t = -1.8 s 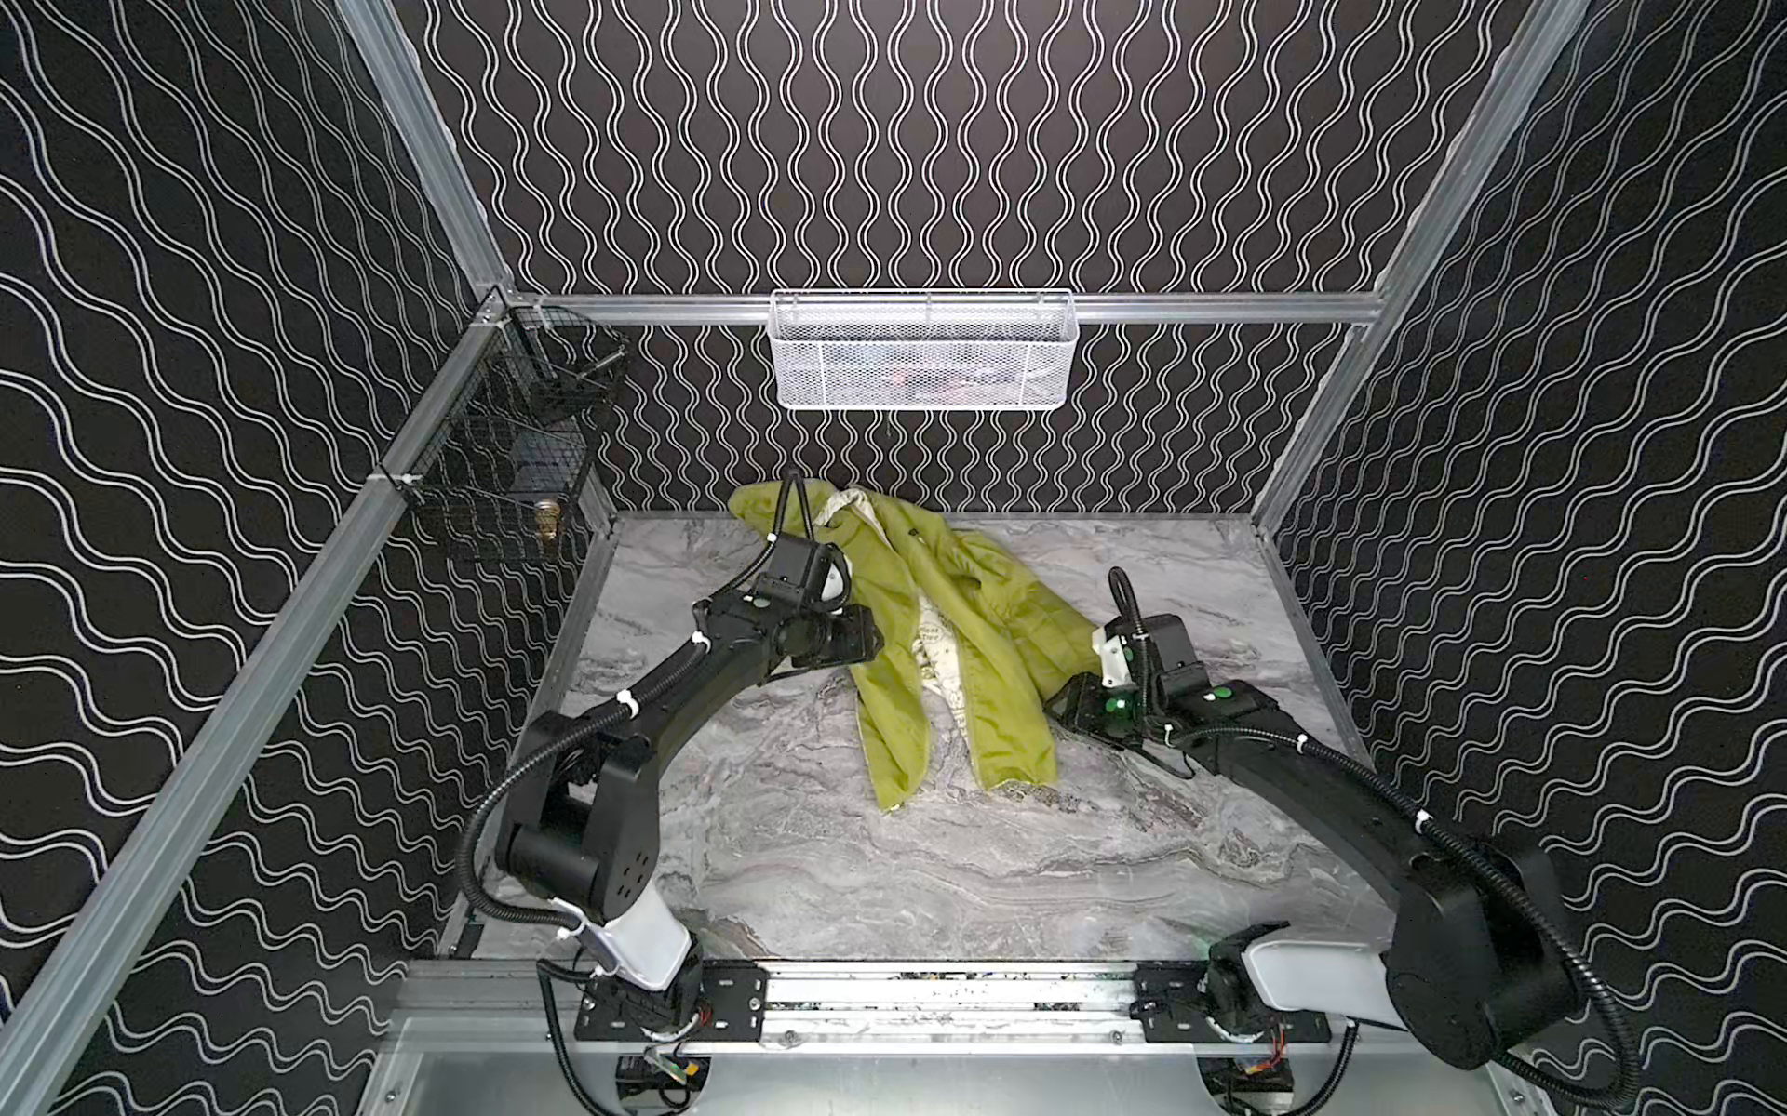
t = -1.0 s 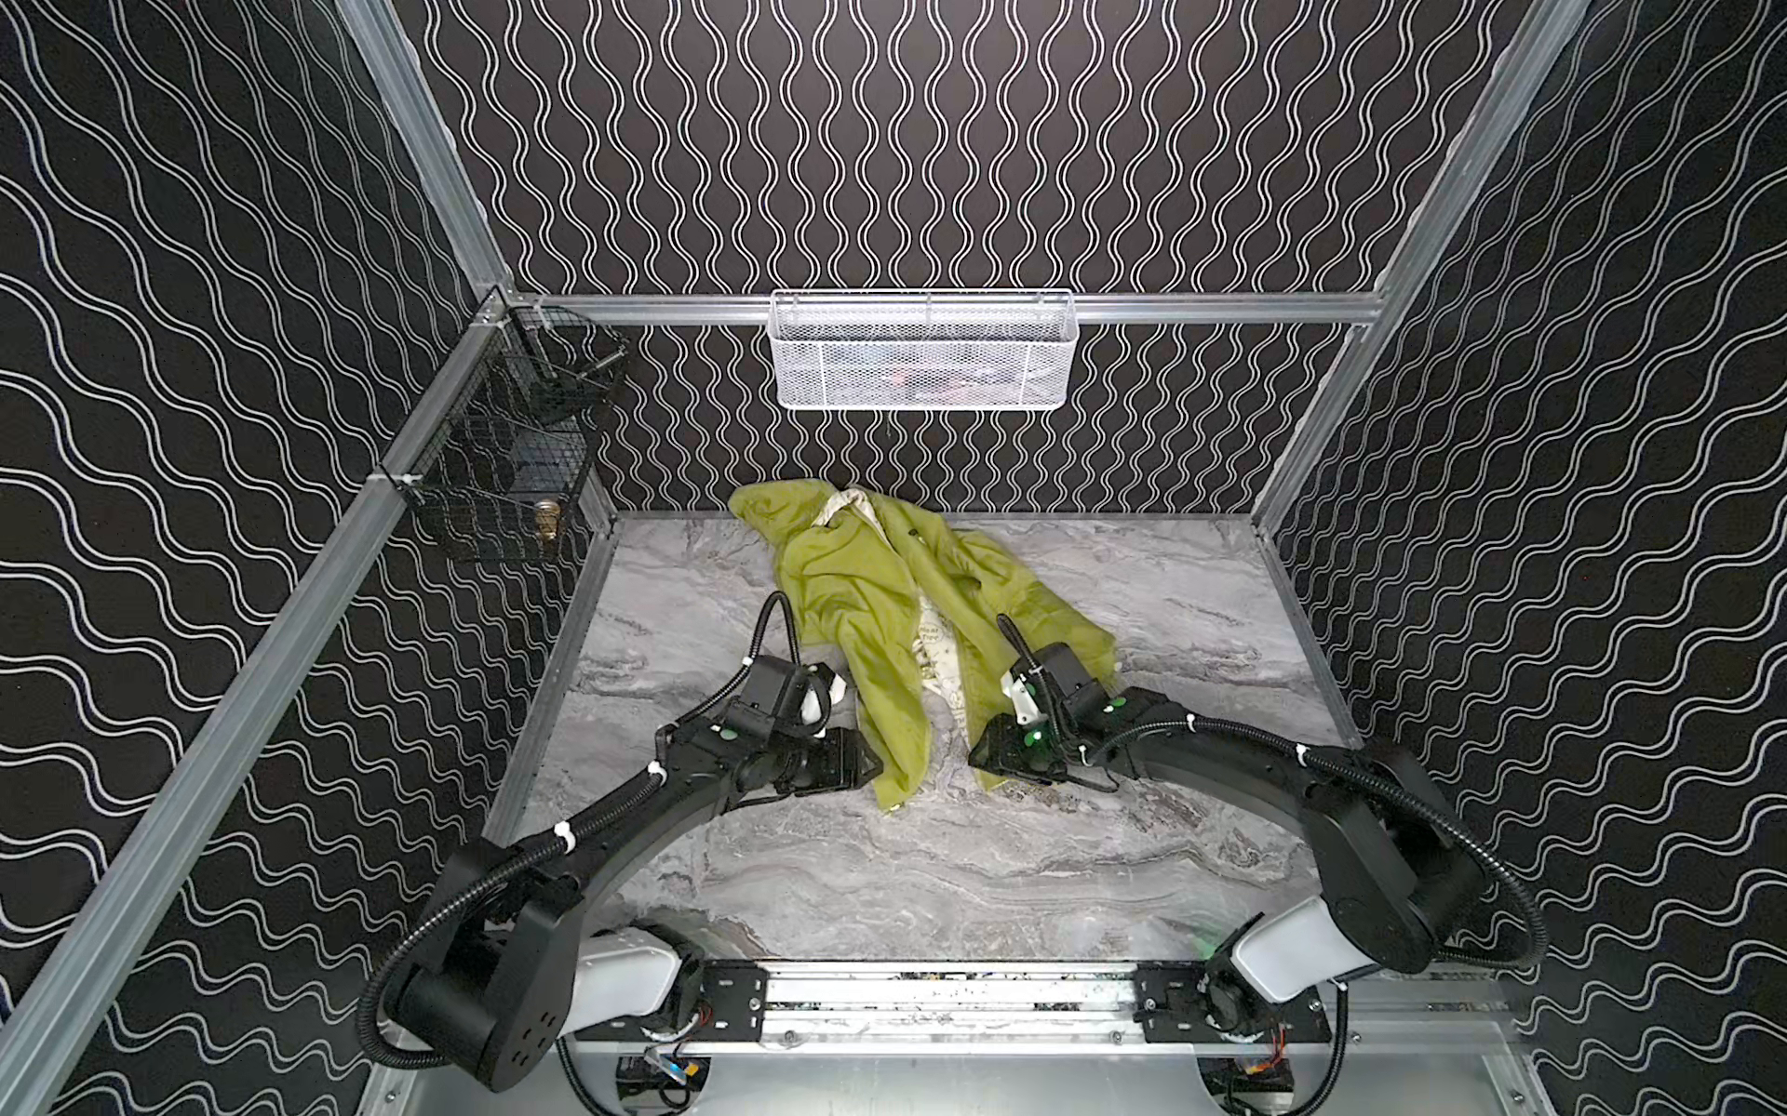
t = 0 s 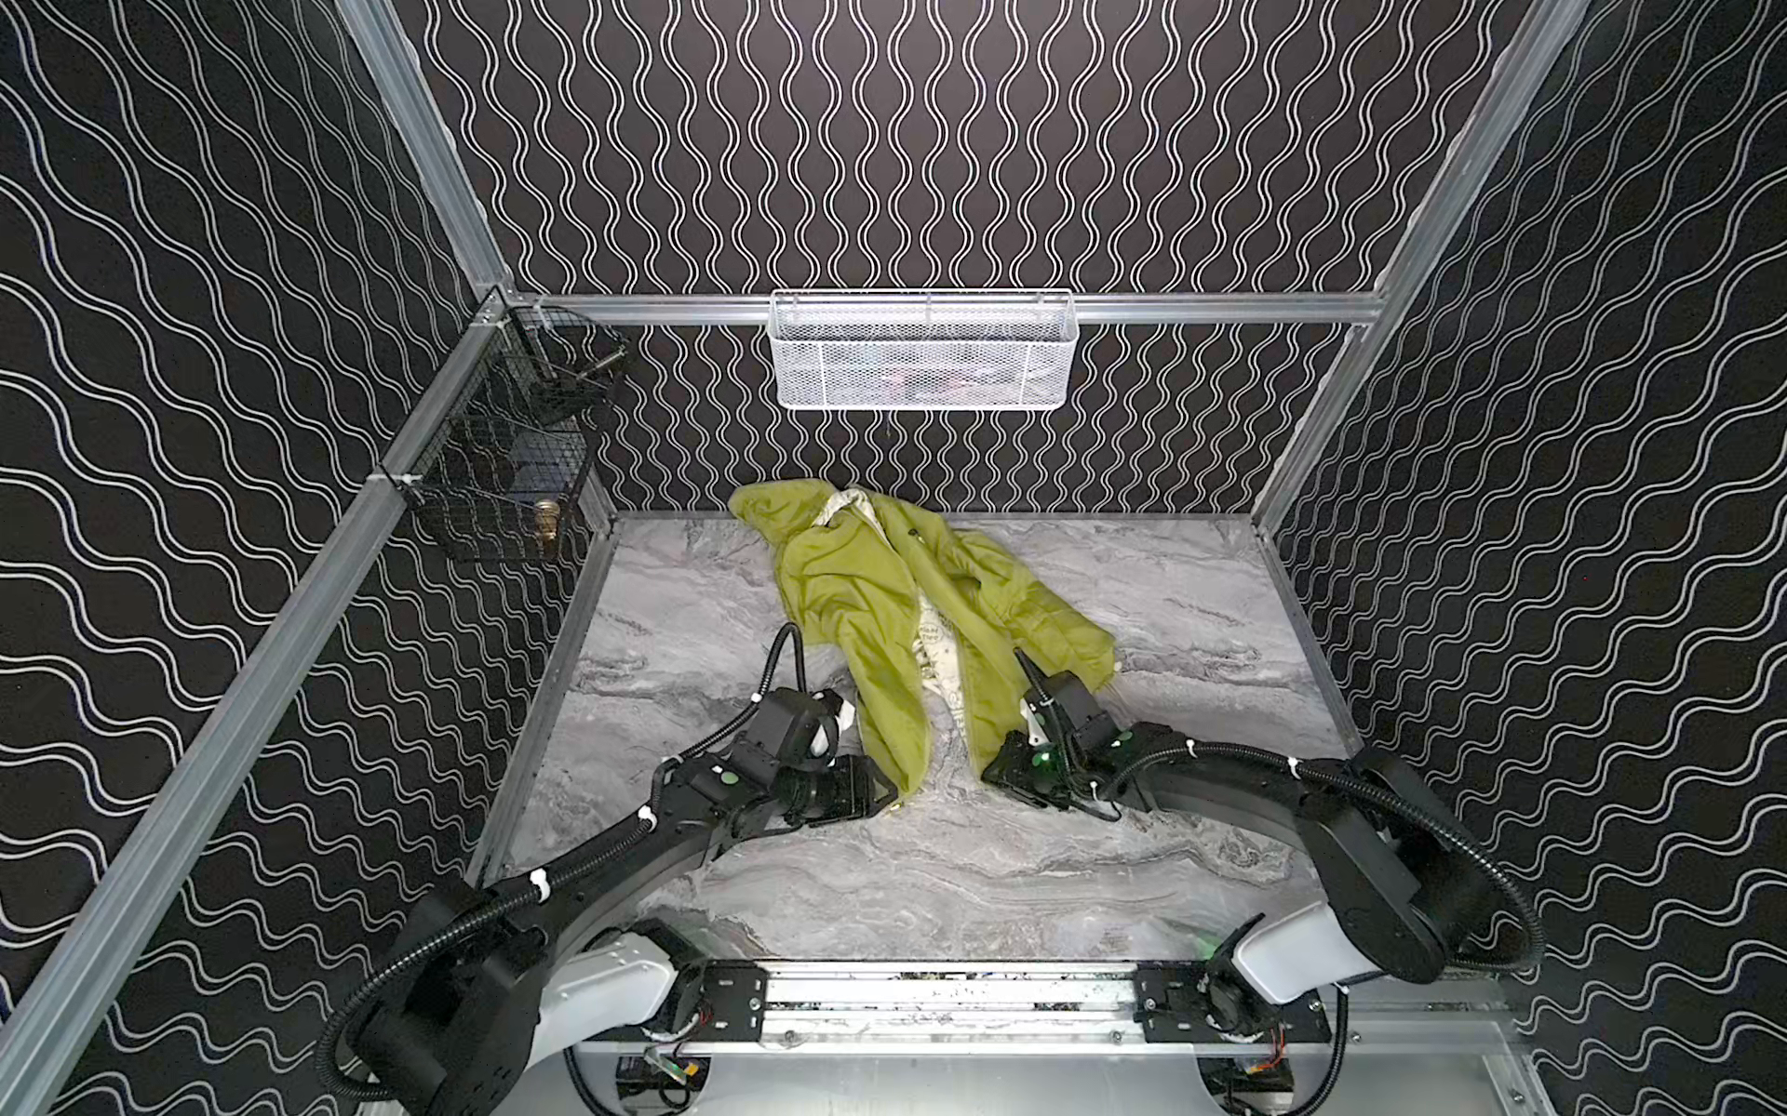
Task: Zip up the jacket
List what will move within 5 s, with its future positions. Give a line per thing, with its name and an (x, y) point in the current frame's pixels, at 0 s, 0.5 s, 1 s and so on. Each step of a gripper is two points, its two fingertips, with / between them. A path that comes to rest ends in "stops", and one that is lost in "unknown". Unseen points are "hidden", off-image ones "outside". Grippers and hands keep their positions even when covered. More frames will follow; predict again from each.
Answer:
green jacket with cream lining: (930, 619) (928, 617) (929, 611) (930, 605) (932, 598) (925, 621) (915, 646) (906, 663) (916, 671) (922, 671) (935, 670)
robot's left gripper: (866, 800)/(897, 794) (859, 767)/(894, 760) (826, 742)/(859, 724) (865, 759)/(888, 743) (860, 599)/(860, 599) (759, 571)/(759, 571) (777, 732)/(778, 731) (769, 800)/(805, 788) (800, 662)/(841, 653) (824, 591)/(847, 584) (871, 591)/(889, 585)
robot's right gripper: (983, 776)/(995, 782) (967, 744)/(968, 744) (980, 660)/(980, 660) (988, 659)/(988, 659) (1045, 603)/(1045, 603) (1117, 557)/(1117, 557) (969, 699)/(969, 699) (959, 766)/(986, 766) (967, 615)/(1008, 616) (959, 592)/(973, 596) (1014, 610)/(1014, 610)

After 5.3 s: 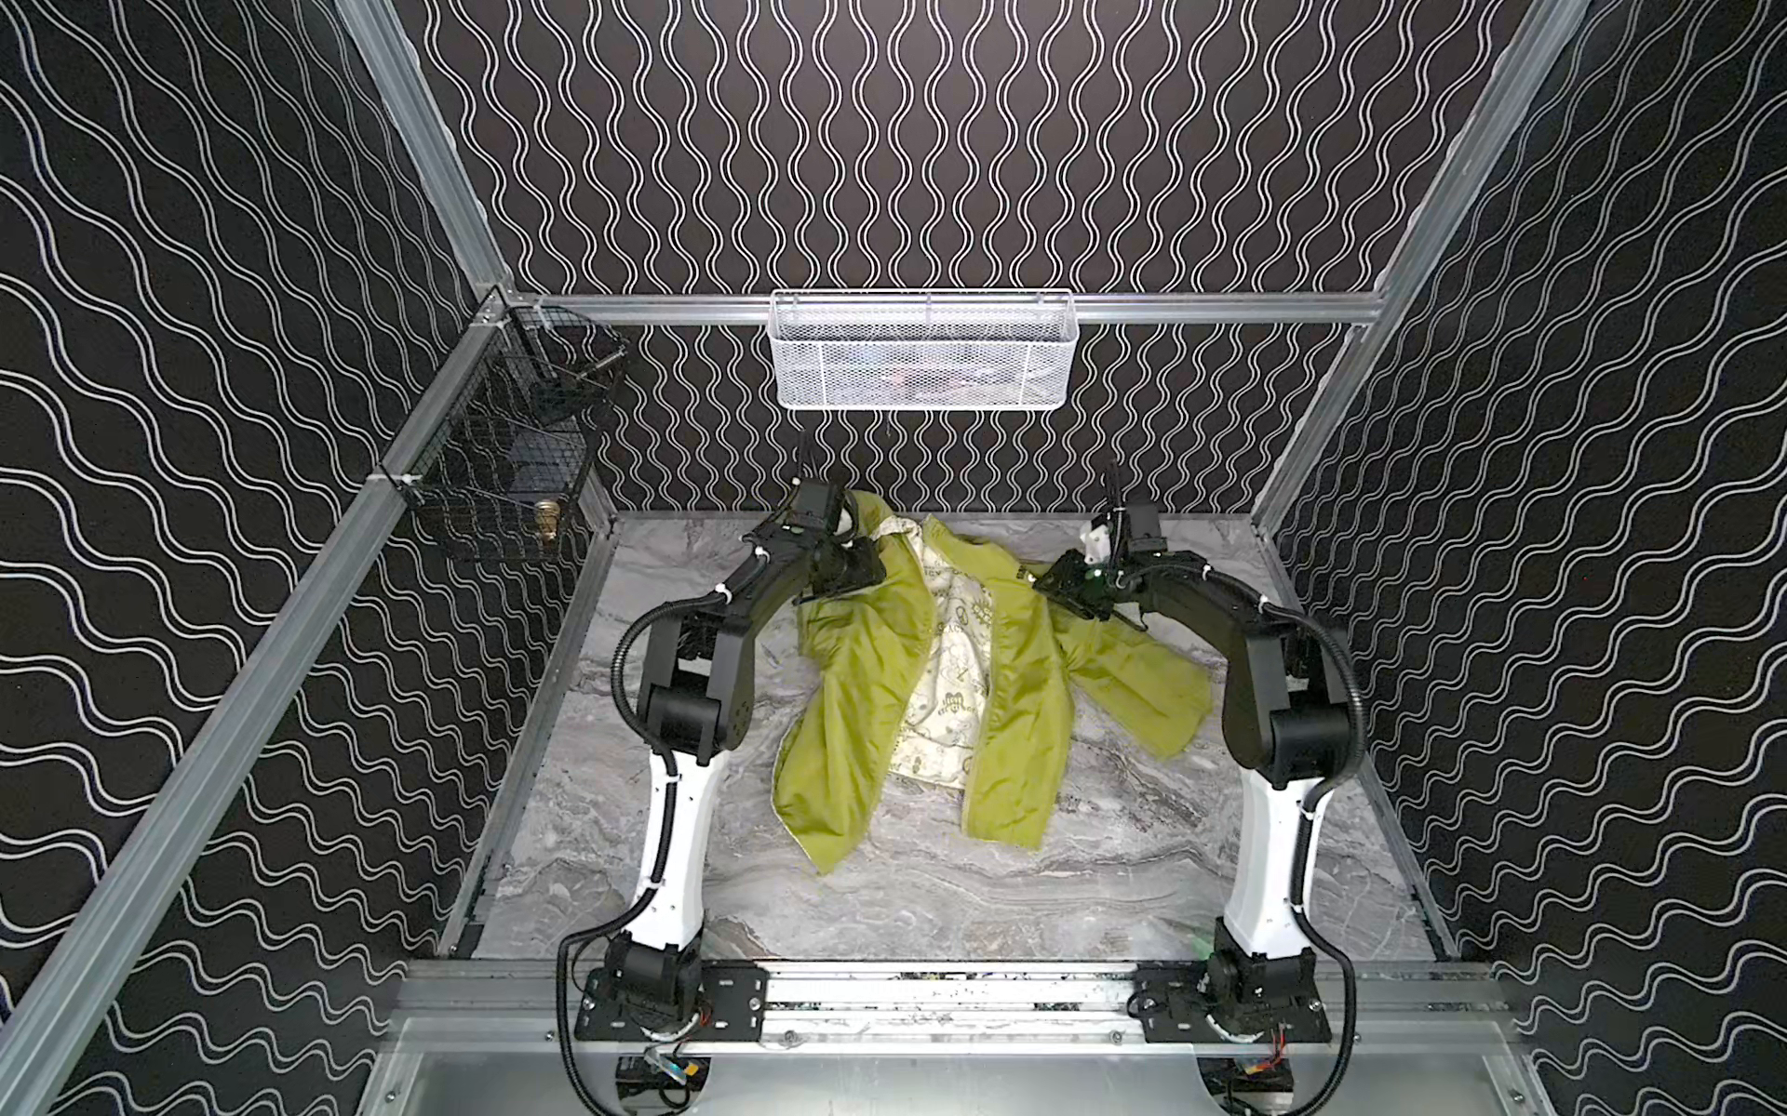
green jacket with cream lining: (958, 675) (958, 673) (962, 671) (978, 666) (984, 664) stops
robot's left gripper: (861, 578)/(885, 570) (830, 589)/(861, 581) (828, 616)/(845, 610) (821, 612)/(840, 605) (812, 591)/(838, 580) (881, 688)/(909, 680) (987, 733)/(1016, 733) (1024, 727)/(1048, 728) (1069, 741)/(1088, 742) (1074, 760)/(1095, 762) (1092, 765)/(1112, 764)
robot's right gripper: (1034, 587)/(1049, 596) (1067, 578)/(1098, 593) (1099, 594)/(1100, 595) (1122, 568)/(1136, 577) (1140, 564)/(1167, 581) (1070, 721)/(1096, 729) (1096, 759)/(1113, 767) (1088, 772)/(1111, 785) (1091, 767)/(1113, 780) (1109, 764)/(1132, 778) (1123, 774)/(1143, 787)

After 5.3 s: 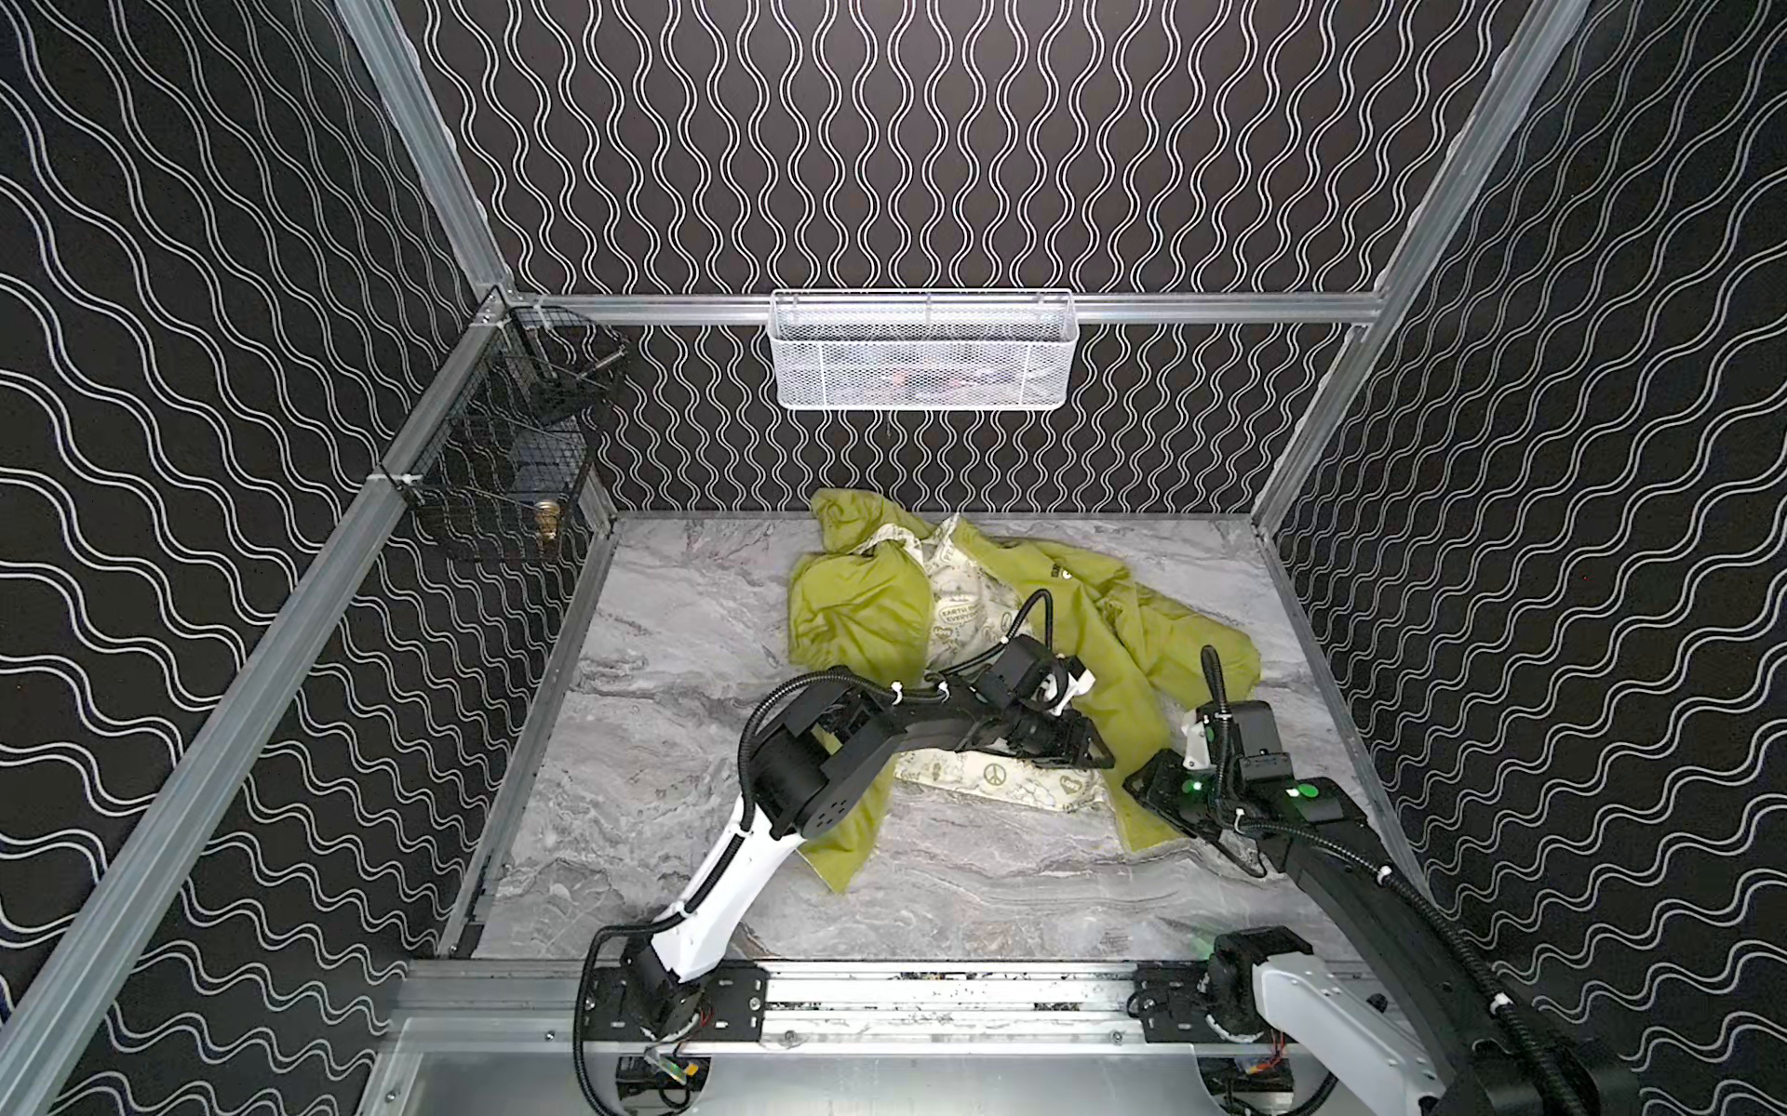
robot's left gripper: (1093, 763)/(1113, 762) (1059, 751)/(1079, 748) (1043, 745)/(1061, 741) (1039, 744)/(1056, 740) (1037, 744)/(1054, 739) (1035, 733)/(1057, 726) (1032, 753)/(1053, 741) (1021, 758)/(1040, 748) (1017, 756)/(1036, 746) (1029, 754)/(1051, 741) (1065, 757)/(1086, 743)
robot's right gripper: (1125, 783)/(1144, 795) (1092, 803)/(1117, 811) (1058, 801)/(1086, 806) (1067, 808)/(1083, 810) (1086, 799)/(1086, 799) (1076, 773)/(1076, 773) (1069, 789)/(1087, 792) (1080, 816)/(1097, 818) (1092, 807)/(1094, 807) (1064, 783)/(1065, 784) (1052, 782)/(1053, 782)

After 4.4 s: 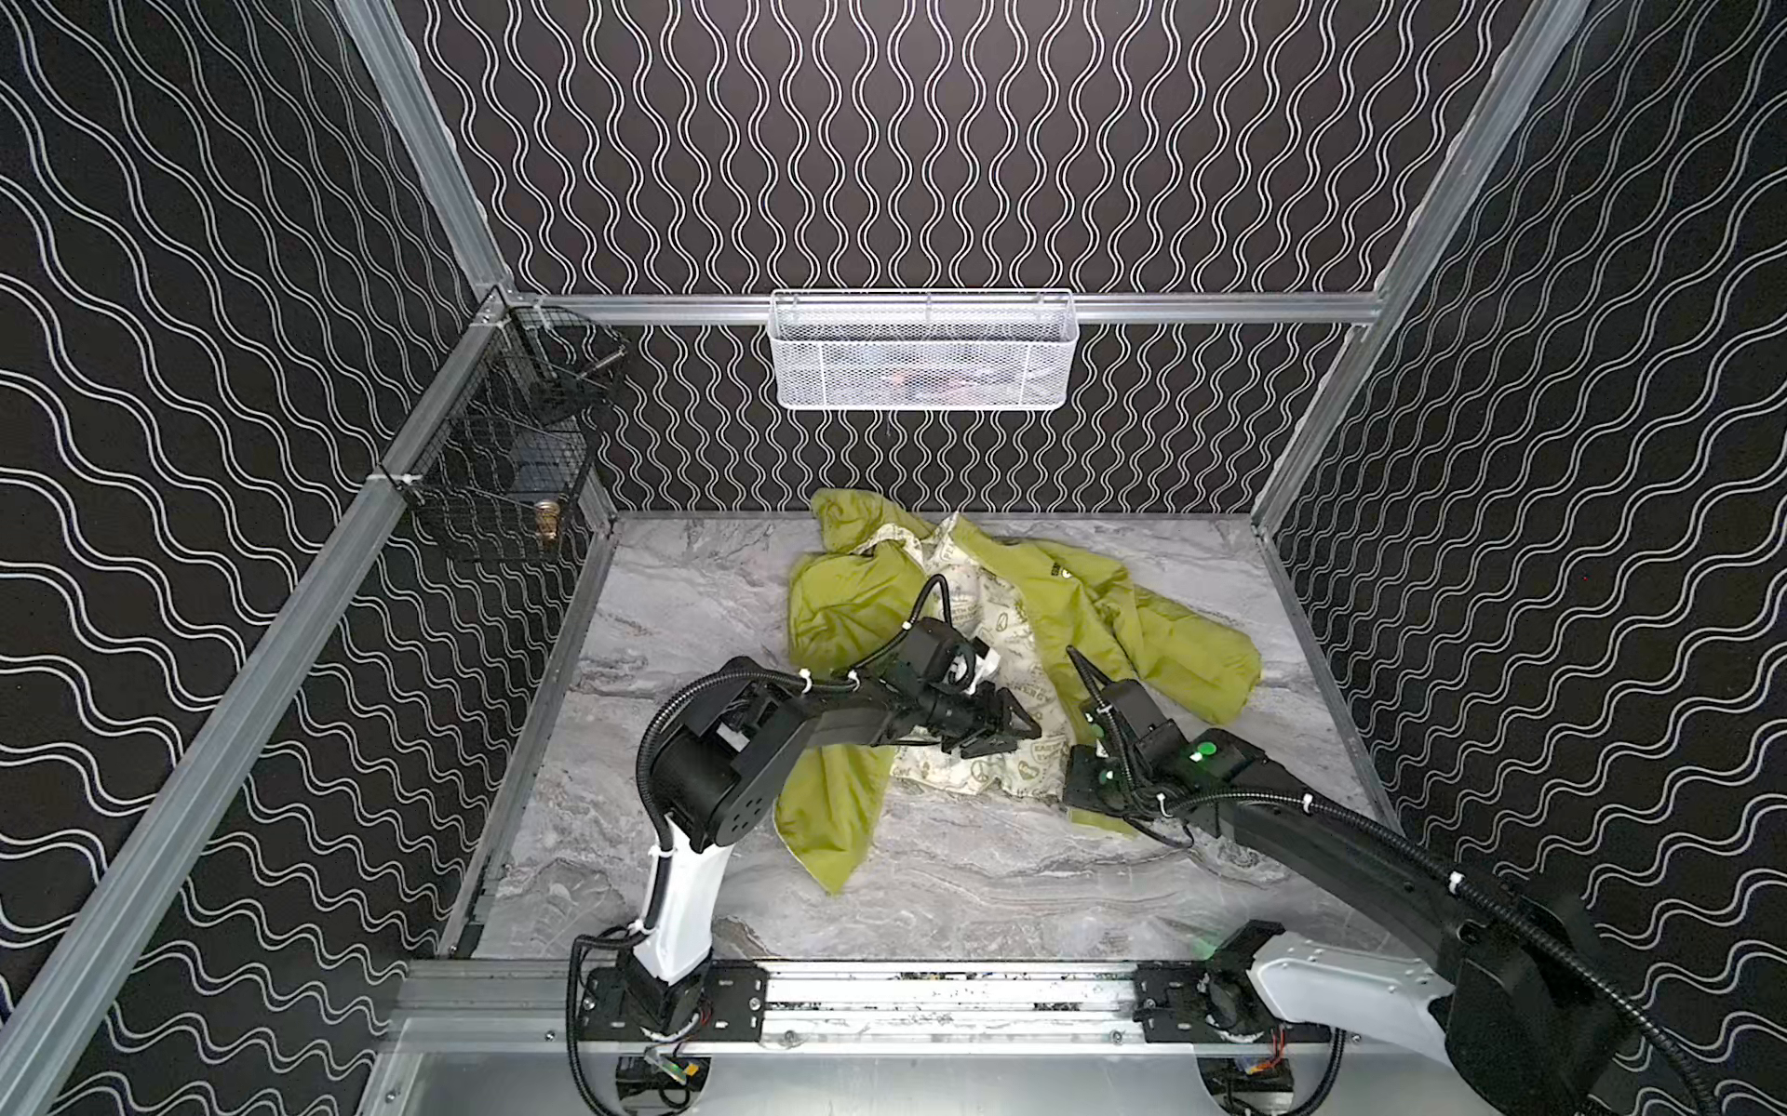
robot's left gripper: (1019, 746)/(1041, 733) (1054, 756)/(1076, 741) (1071, 776)/(1084, 769) (1053, 780)/(1074, 768) (1059, 755)/(1078, 741) (1069, 764)/(1091, 757) (1058, 796)/(1058, 796) (1066, 755)/(1067, 755) (1074, 692)/(1074, 691) (1066, 691)/(1066, 690) (1049, 687)/(1049, 687)
robot's right gripper: (1073, 786)/(1074, 786) (1052, 783)/(1053, 783) (1052, 782)/(1053, 782) (1050, 782)/(1051, 783) (1044, 781)/(1045, 781) (1041, 782)/(1042, 782) (1037, 791)/(1044, 791) (1052, 759)/(1078, 773) (1034, 752)/(1052, 781) (1040, 730)/(1049, 755) (1047, 724)/(1051, 735)

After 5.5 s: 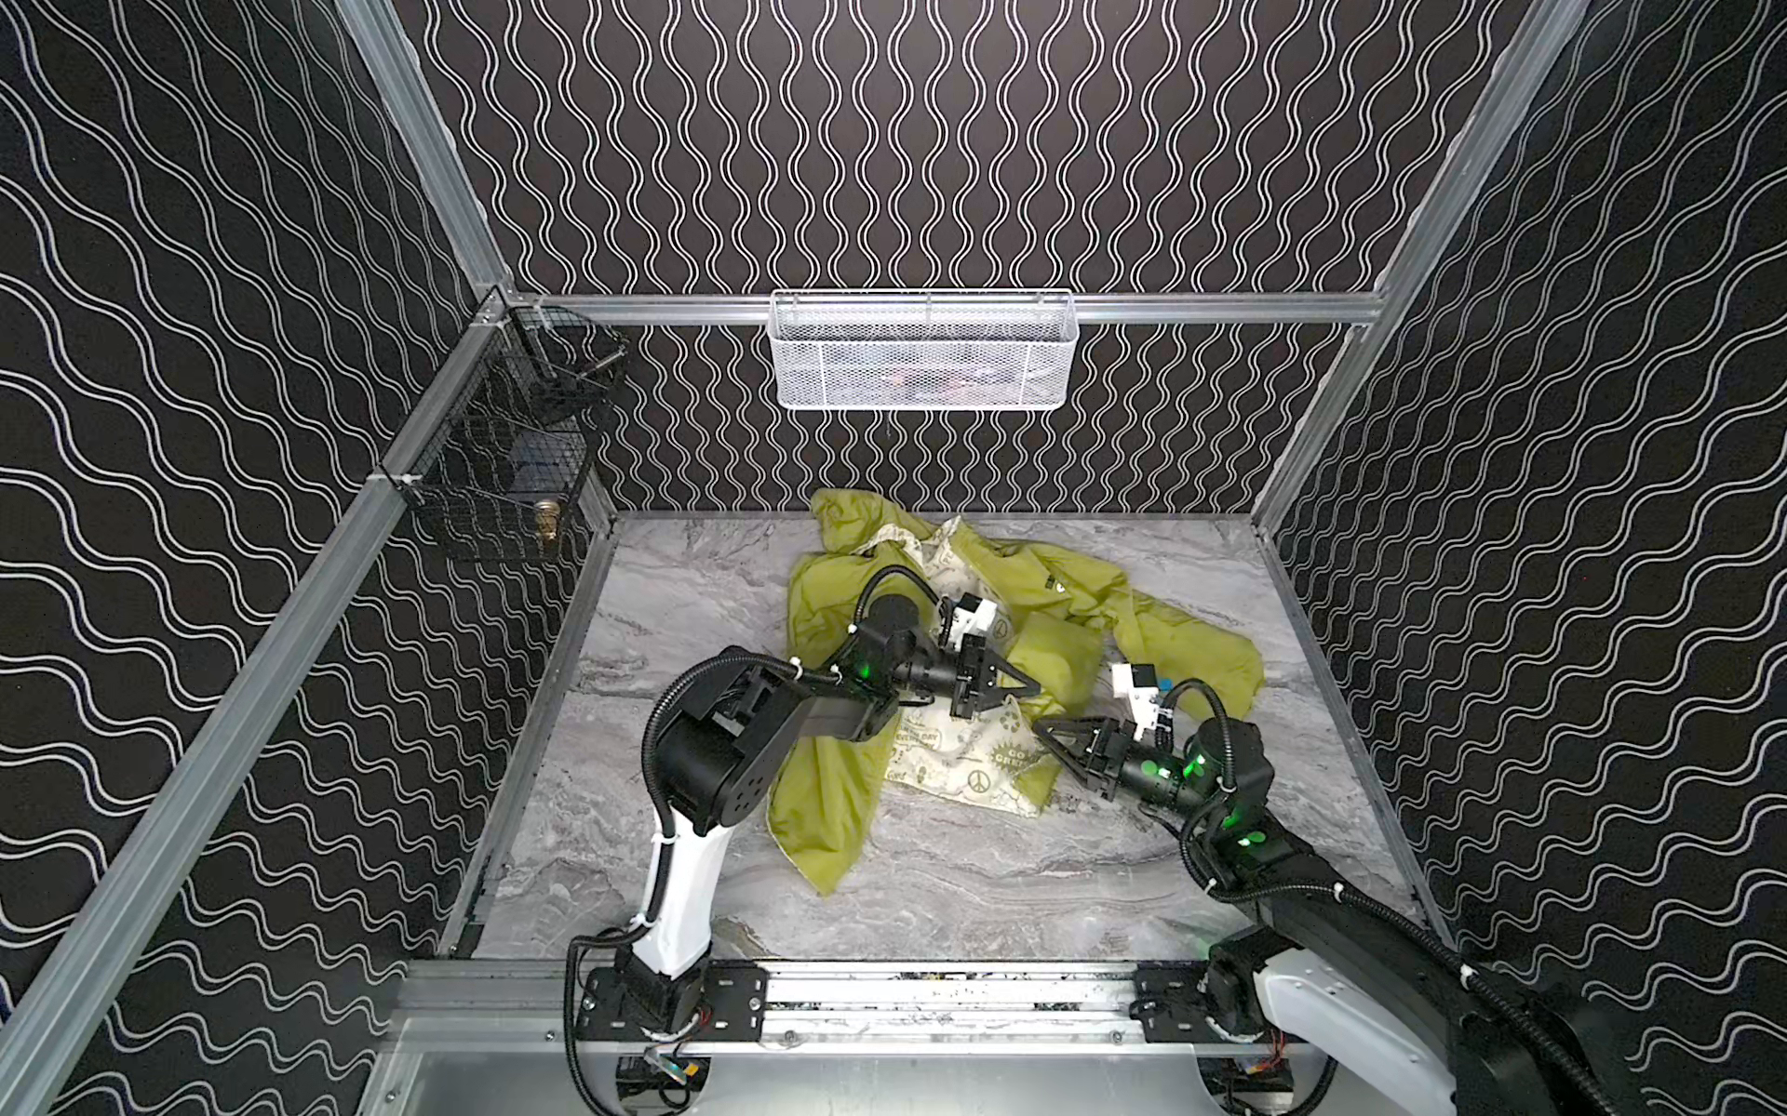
robot's left gripper: (1039, 689)/(1039, 688) (1036, 693)/(1037, 693) (1023, 694)/(1032, 678) (1017, 720)/(1029, 704) (1029, 723)/(1030, 723) (1029, 720)/(1030, 720) (1032, 710)/(1032, 709) (1030, 715)/(1031, 715) (1022, 716)/(1022, 715) (1020, 717)/(1021, 717) (999, 708)/(1013, 696)
robot's right gripper: (1036, 724)/(1037, 729) (1030, 722)/(1031, 729) (1029, 730)/(1029, 730) (1027, 747)/(1028, 747) (1028, 748)/(1031, 753) (1031, 738)/(1051, 757) (1026, 755)/(1031, 767) (1020, 748)/(1020, 755) stops

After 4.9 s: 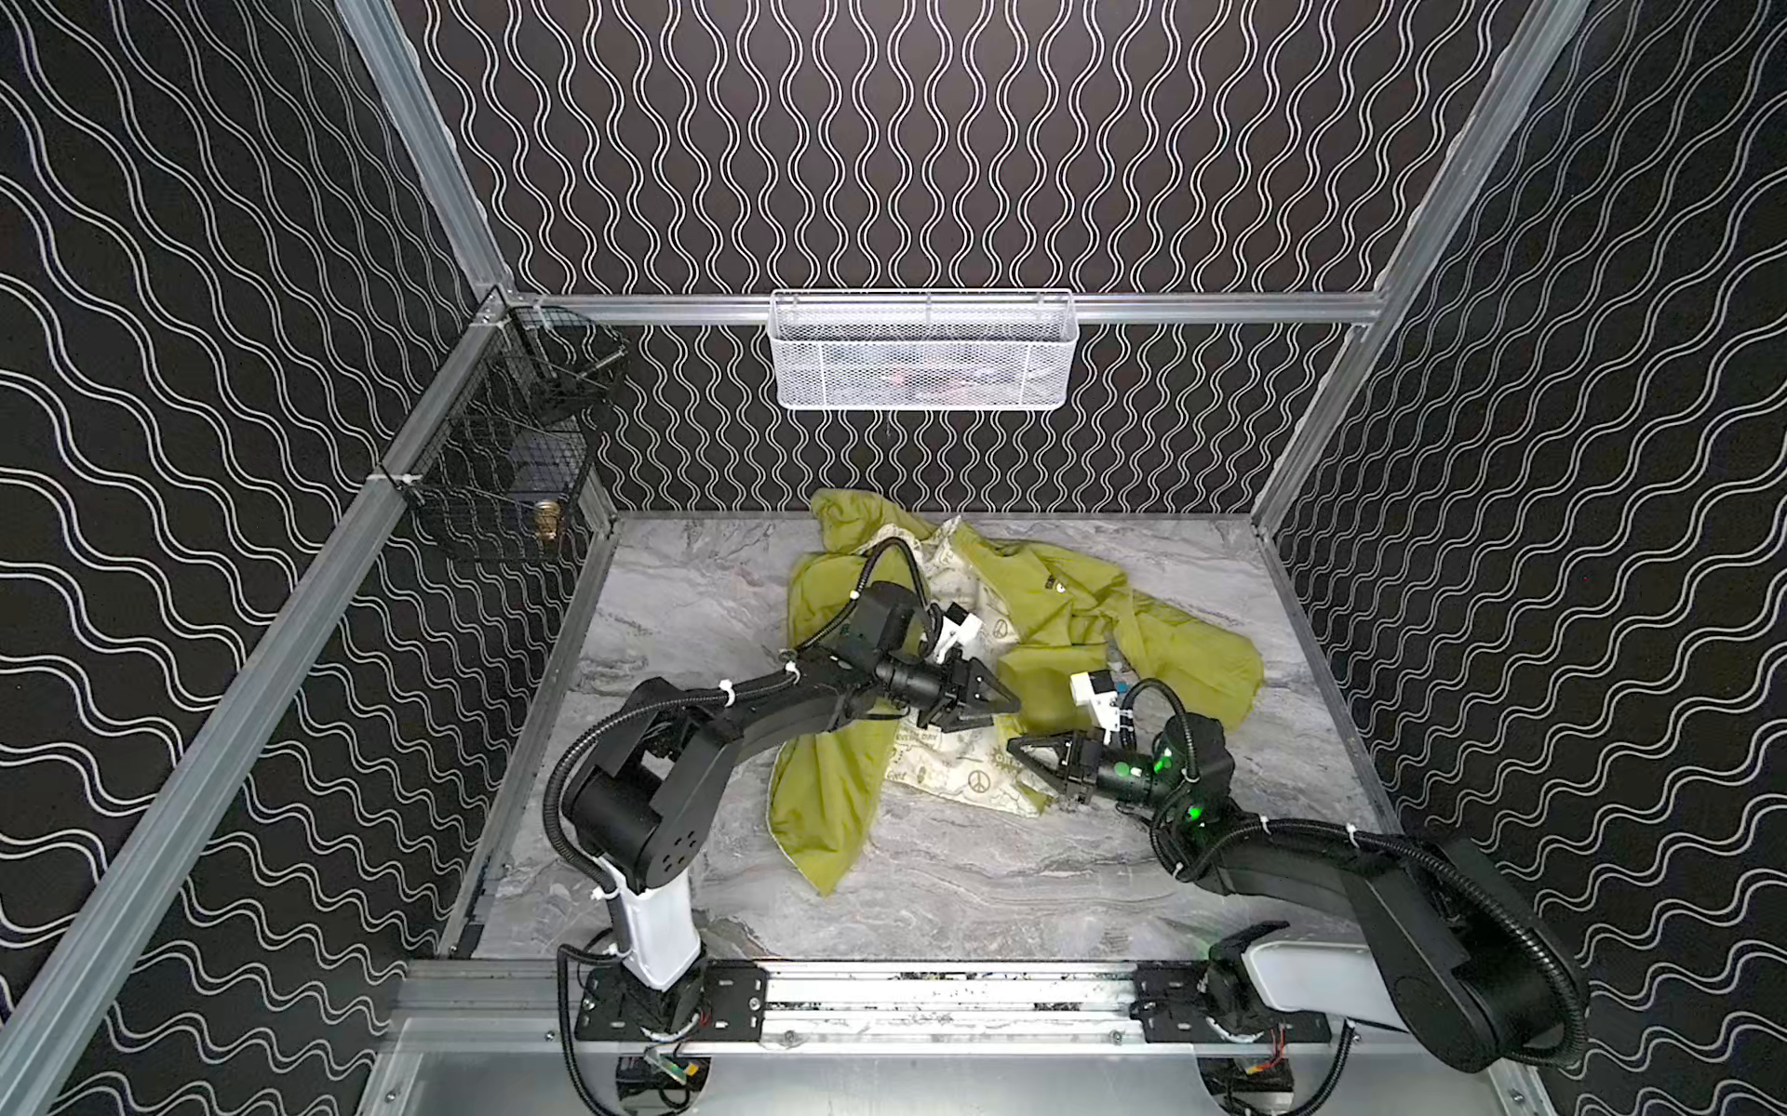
robot's left gripper: (1008, 716)/(1020, 705) (912, 683)/(930, 680) (804, 631)/(858, 646) (797, 583)/(870, 611) (792, 603)/(860, 616) (790, 772)/(843, 782) (804, 866)/(855, 870) (798, 891)/(847, 894) (820, 869)/(853, 873) (834, 871)/(847, 873) (904, 860)/(905, 860)

